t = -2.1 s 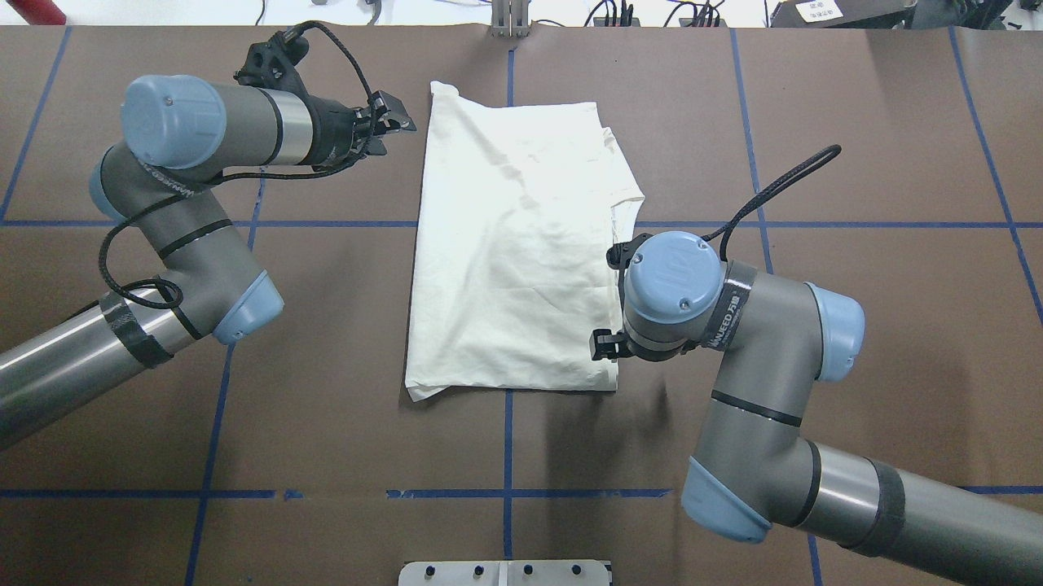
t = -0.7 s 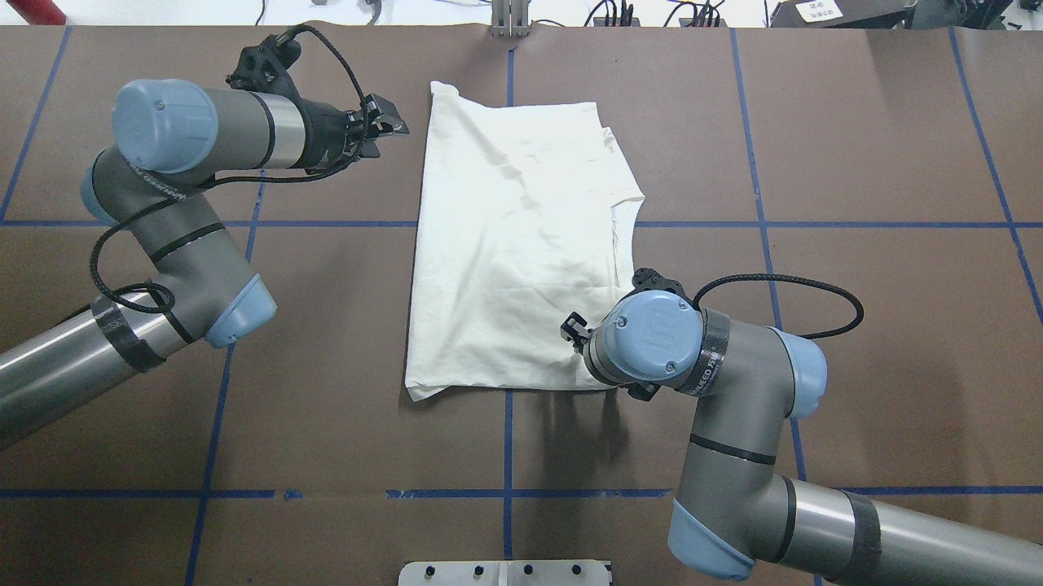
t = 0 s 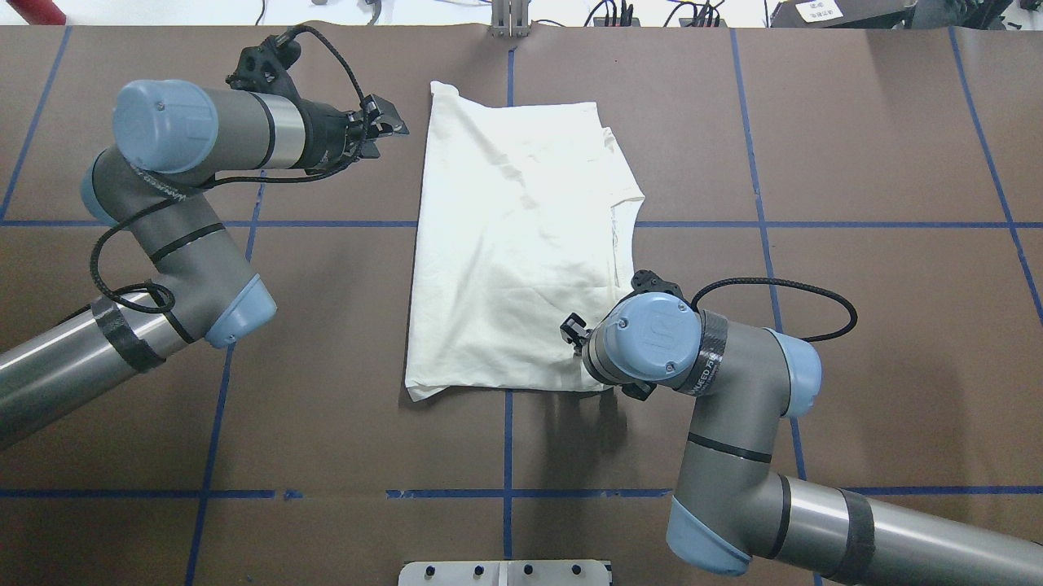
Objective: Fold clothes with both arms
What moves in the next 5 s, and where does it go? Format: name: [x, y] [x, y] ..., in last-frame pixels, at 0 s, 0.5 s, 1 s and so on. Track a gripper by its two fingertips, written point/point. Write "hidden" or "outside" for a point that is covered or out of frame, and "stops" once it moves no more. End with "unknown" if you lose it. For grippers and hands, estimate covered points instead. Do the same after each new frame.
white T-shirt: [518, 247] [518, 247] [518, 247] [518, 247] [518, 247] [518, 248] [518, 248] [518, 249] [518, 250] [516, 272] [510, 317]
robot's left gripper: [379, 150]/[406, 130] [379, 150]/[406, 130] [378, 151]/[405, 131] [378, 151]/[404, 131] [358, 214]/[384, 191] [386, 357]/[415, 334] [407, 390]/[438, 369] [409, 389]/[434, 372] [420, 380]/[422, 379] [405, 383]/[407, 381] [402, 441]/[404, 439]
robot's right gripper: [582, 351]/[609, 375] [582, 354]/[606, 375] [586, 359]/[597, 368] [588, 358]/[592, 362] [585, 357]/[589, 360] [588, 358]/[592, 361] [591, 359]/[595, 362] [591, 358]/[595, 362] [590, 358]/[595, 361] [580, 371]/[584, 374] [577, 434]/[582, 438]

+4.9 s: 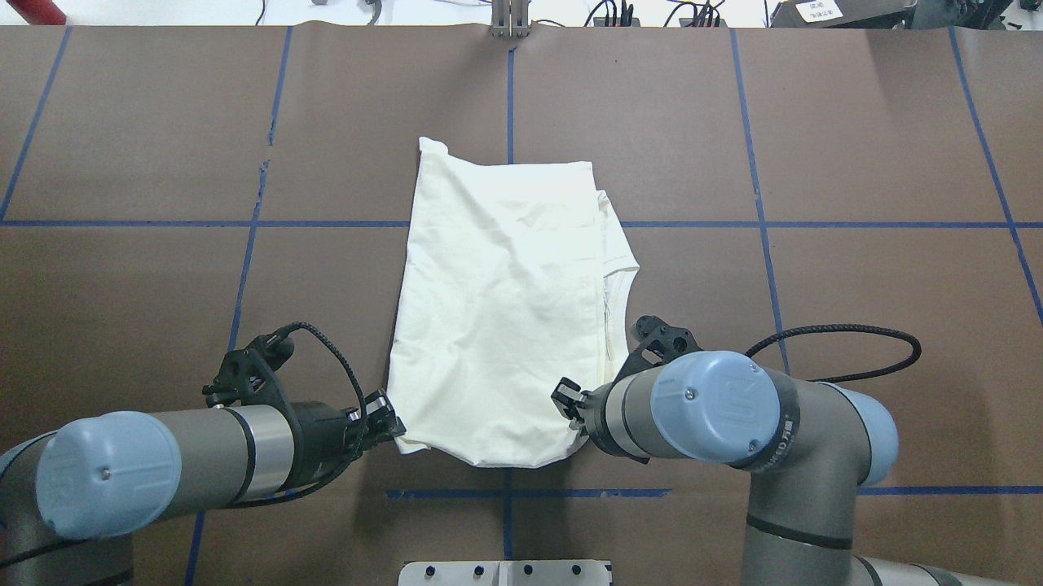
white T-shirt: [510, 311] [511, 322] [513, 276] [513, 269] [513, 261] stops
robot's left gripper: [399, 425]/[401, 423] [418, 424]/[420, 422] [418, 275]/[421, 274] [412, 198]/[414, 197] [419, 166]/[421, 165] [419, 160]/[426, 157] [396, 185]/[416, 176] [388, 223]/[388, 223] [412, 255]/[412, 255] [424, 284]/[424, 284] [432, 322]/[432, 322]
robot's right gripper: [576, 421]/[581, 425] [583, 401]/[588, 404] [590, 297]/[594, 302] [580, 250]/[584, 254] [581, 225]/[584, 229] [573, 211]/[576, 215] [576, 202]/[579, 206] stops

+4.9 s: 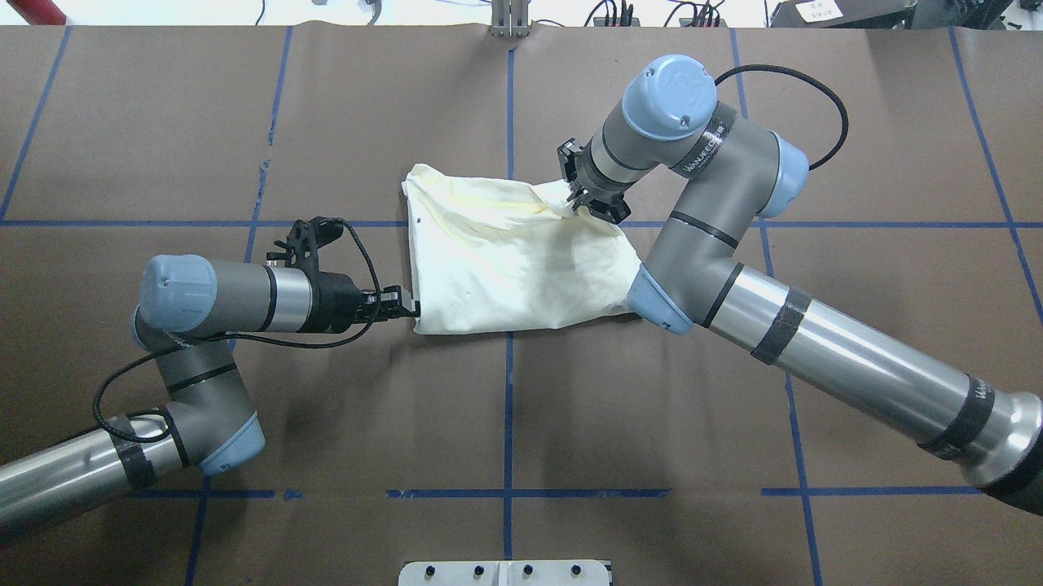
robot's left gripper: [427, 311]/[428, 311] [444, 353]/[444, 353] [442, 375]/[442, 375] [455, 334]/[455, 334] [474, 298]/[474, 298] [477, 254]/[477, 254] [471, 199]/[471, 199] [442, 135]/[442, 135] [402, 117]/[403, 117] [384, 120]/[384, 120] [379, 121]/[379, 121]
robot's right gripper: [574, 201]/[577, 205] [576, 202]/[579, 206] [579, 181]/[590, 195] [558, 143]/[595, 186] [542, 169]/[583, 213] [558, 178]/[598, 222] [570, 183]/[610, 227] [558, 197]/[598, 239] [530, 273]/[544, 286] [521, 282]/[521, 282] [517, 230]/[517, 230]

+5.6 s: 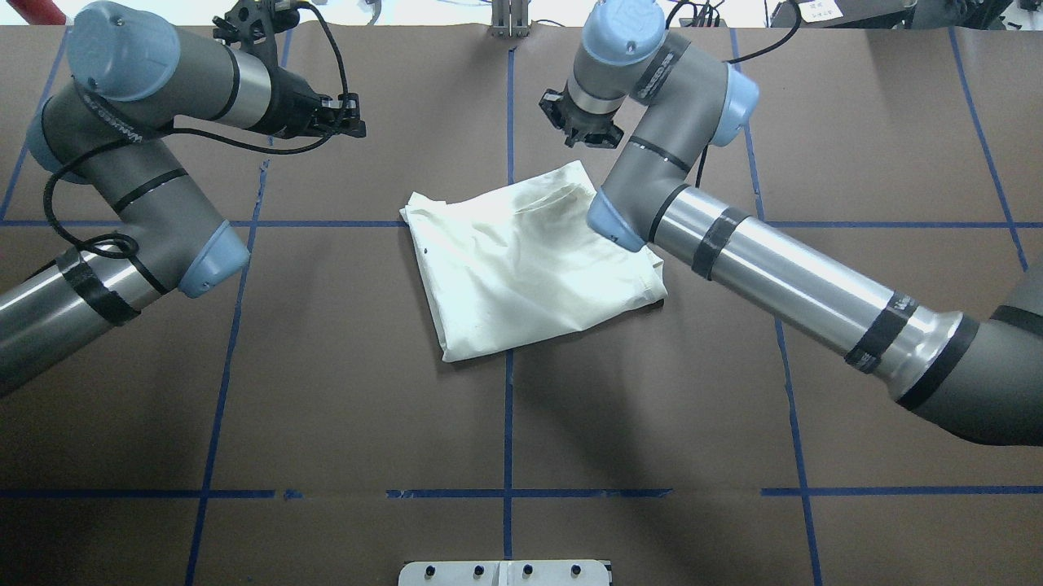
robot's left gripper: [363, 131]/[363, 131] [283, 146]/[283, 146] [57, 103]/[57, 103] outside outside outside outside outside outside outside outside
robot's right gripper: [574, 141]/[574, 141] [709, 96]/[709, 96] [940, 97]/[940, 97] outside outside outside outside outside stops

